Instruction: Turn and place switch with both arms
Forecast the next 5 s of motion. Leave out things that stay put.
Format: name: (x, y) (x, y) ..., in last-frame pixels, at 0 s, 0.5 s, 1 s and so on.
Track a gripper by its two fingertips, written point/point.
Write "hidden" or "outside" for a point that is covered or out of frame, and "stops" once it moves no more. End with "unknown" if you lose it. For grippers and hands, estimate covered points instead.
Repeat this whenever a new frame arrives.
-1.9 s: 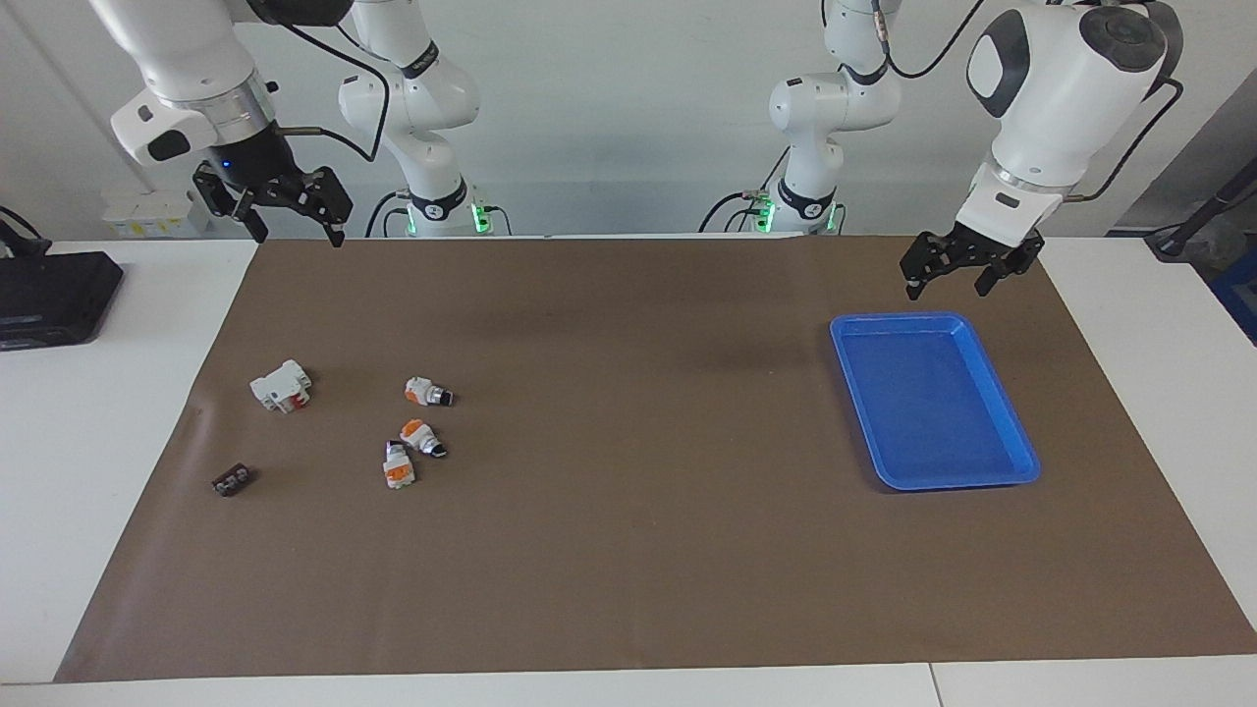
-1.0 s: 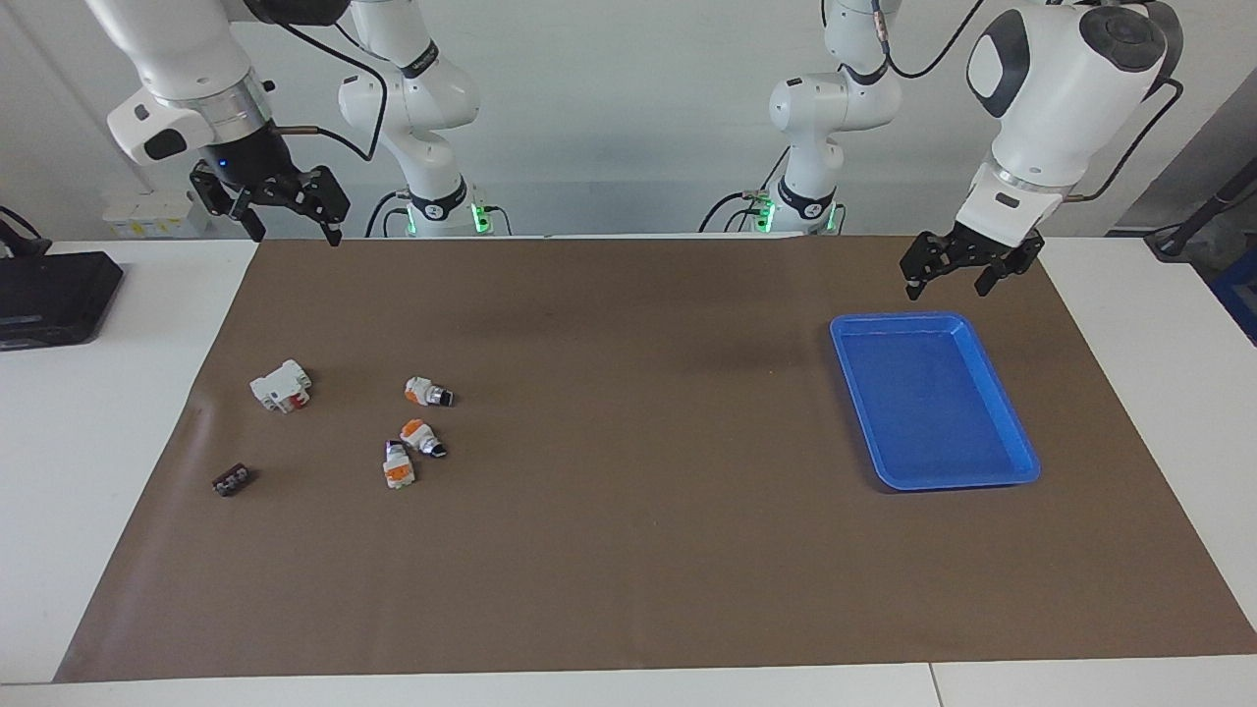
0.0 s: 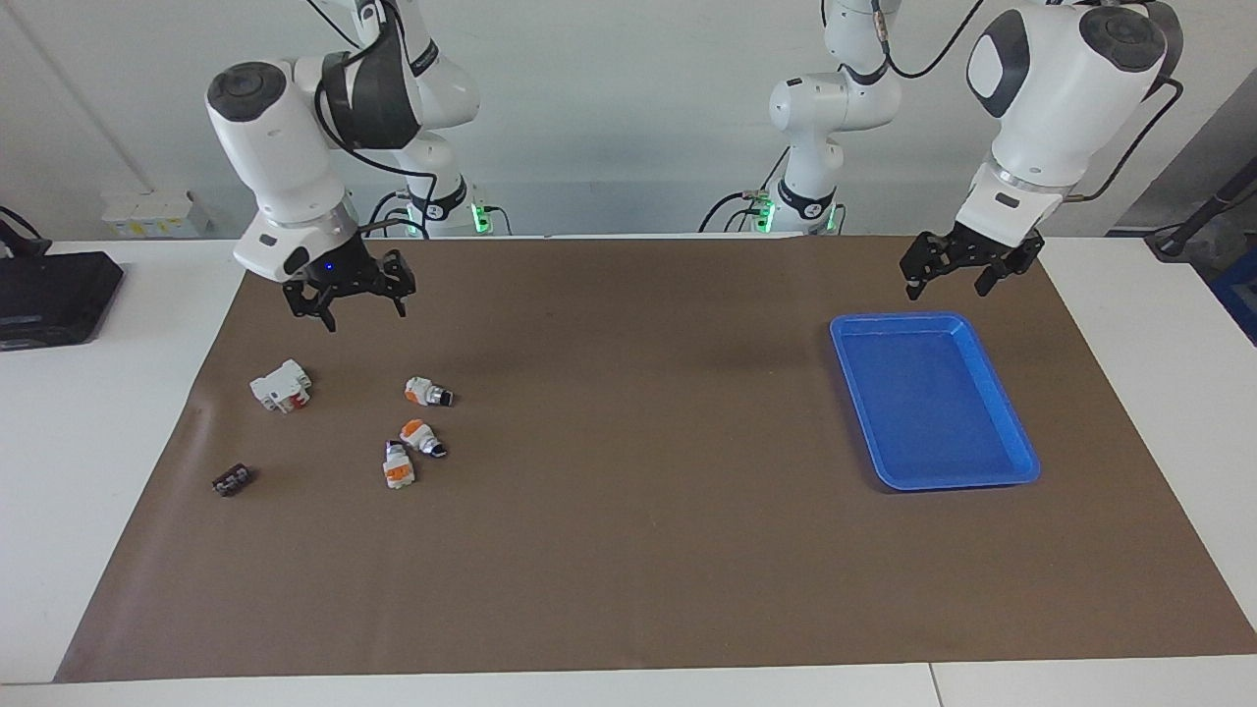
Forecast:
white and orange switch with black knob: (428, 393) (428, 393) (428, 393) (428, 393) (428, 393) (428, 393) (435, 391) (520, 351) (609, 302) (682, 246) (722, 218)
robot's right gripper: (362, 355)/(418, 329) (395, 404)/(433, 366) (402, 410)/(436, 372) (400, 406)/(433, 368) (403, 409)/(432, 375) (414, 405)/(432, 383) (431, 401)/(437, 387) (517, 369)/(520, 354) (633, 299)/(634, 284) (696, 249)/(697, 236) (722, 234)/(722, 221)

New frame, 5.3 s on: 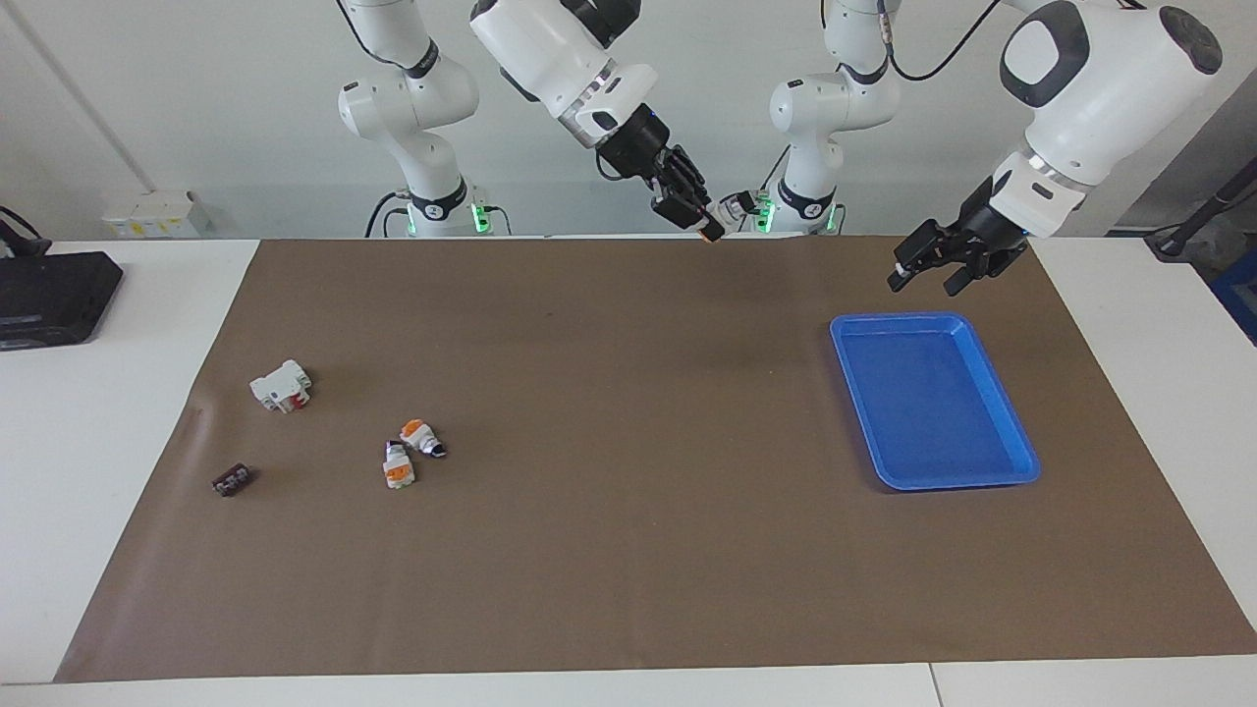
robot's left gripper: (894, 287)/(948, 290) (886, 270)/(927, 278) (885, 243)/(909, 248) (835, 227)/(850, 224) (778, 209)/(799, 209) (761, 201)/(780, 202) (743, 194)/(759, 199) (743, 194)/(755, 200) (740, 194)/(749, 199) stops

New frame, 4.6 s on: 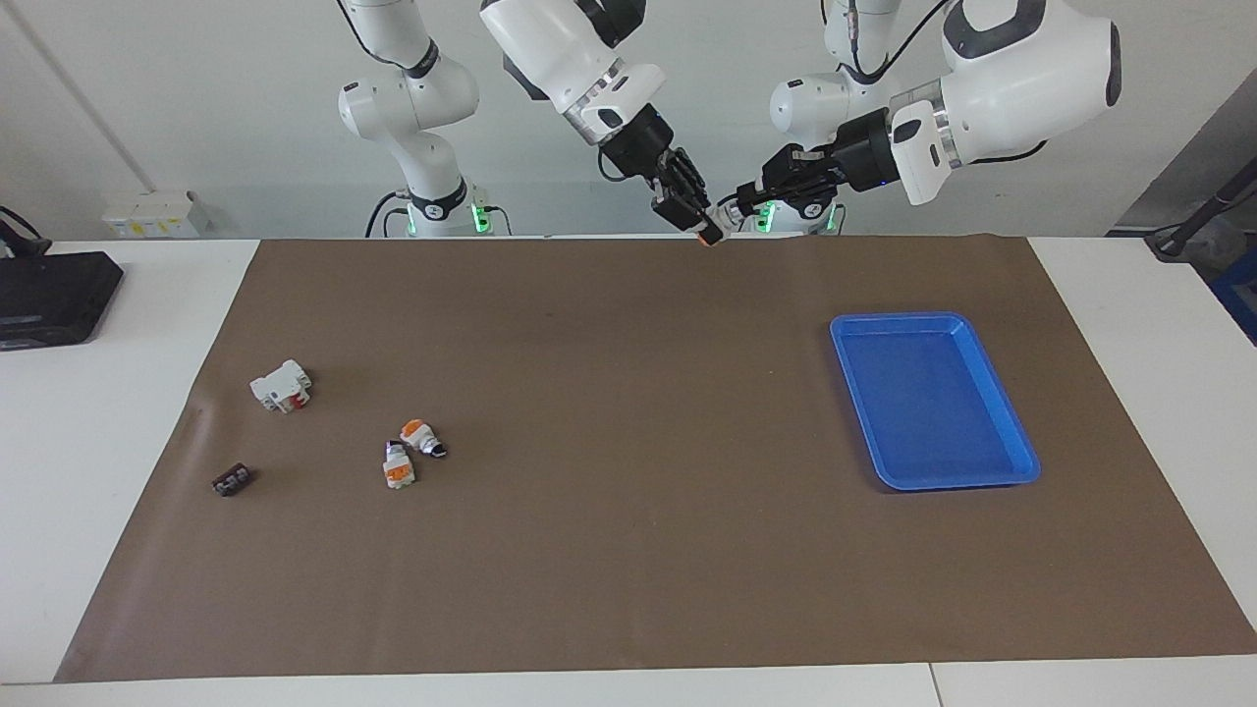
white and orange switch with black knob: (727, 218) (723, 221) (723, 223) (726, 231) (732, 235) (736, 237) (740, 242) (758, 260) (793, 285) (873, 316) (945, 331)
robot's left gripper: (741, 196)/(744, 198) (740, 200)/(743, 200) (740, 204)/(743, 203) (743, 216)/(744, 212) (752, 224)/(751, 219) (754, 227)/(754, 221) (756, 228)/(755, 222) (786, 253)/(785, 247) (810, 269)/(809, 264) (888, 307)/(887, 302) (974, 318)/(974, 315)
robot's right gripper: (718, 240)/(719, 228) (717, 243)/(718, 230) (718, 245)/(719, 232) (720, 252)/(721, 239) (727, 256)/(728, 243) (730, 258)/(731, 245) (731, 259)/(732, 246) (728, 253)/(731, 233) (712, 247)/(720, 210) (575, 327)/(606, 280) (426, 372)/(487, 335)

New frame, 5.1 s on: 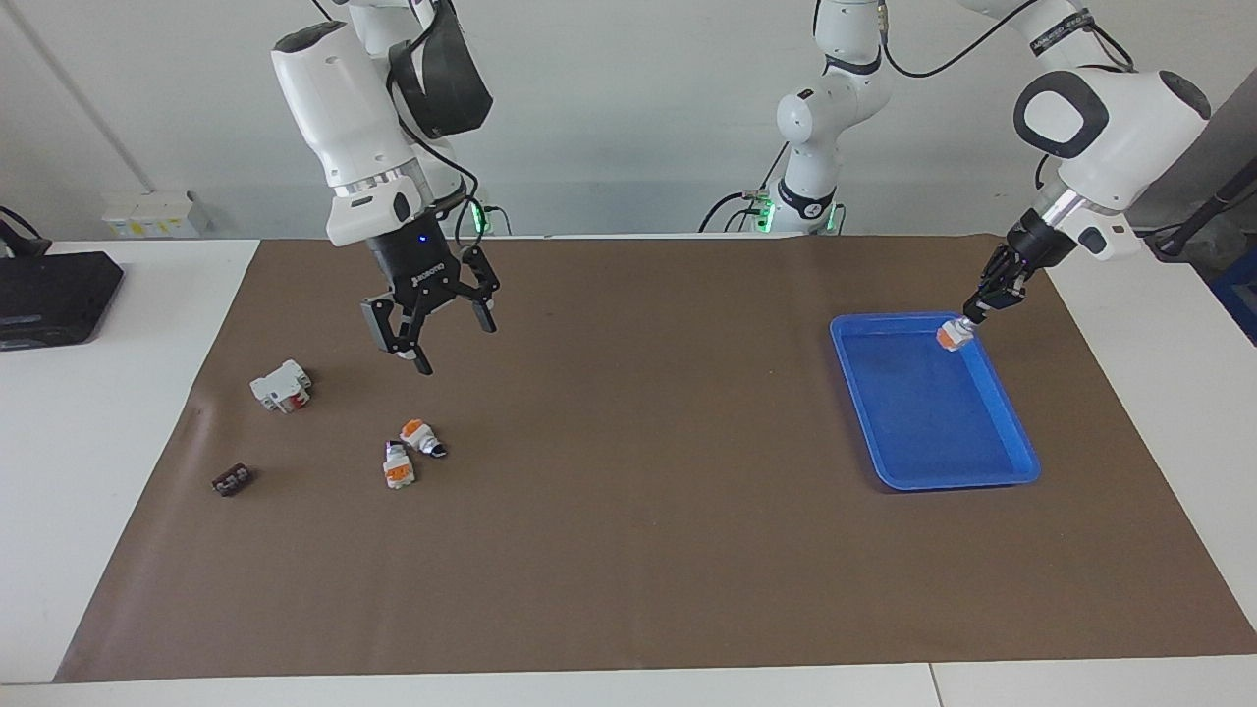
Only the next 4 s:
robot's left gripper: (971, 326)/(972, 323) (959, 338)/(961, 335) (960, 335)/(963, 332) (961, 340)/(985, 324) (966, 329)/(1008, 312) (904, 283)/(964, 276) (895, 248)/(959, 242) (914, 247)/(979, 240) (948, 245)/(1018, 242)
robot's right gripper: (405, 370)/(474, 341) (335, 328)/(416, 315) (251, 248)/(333, 246) (250, 239)/(326, 240) (245, 241)/(318, 246) (265, 231)/(337, 235) stops

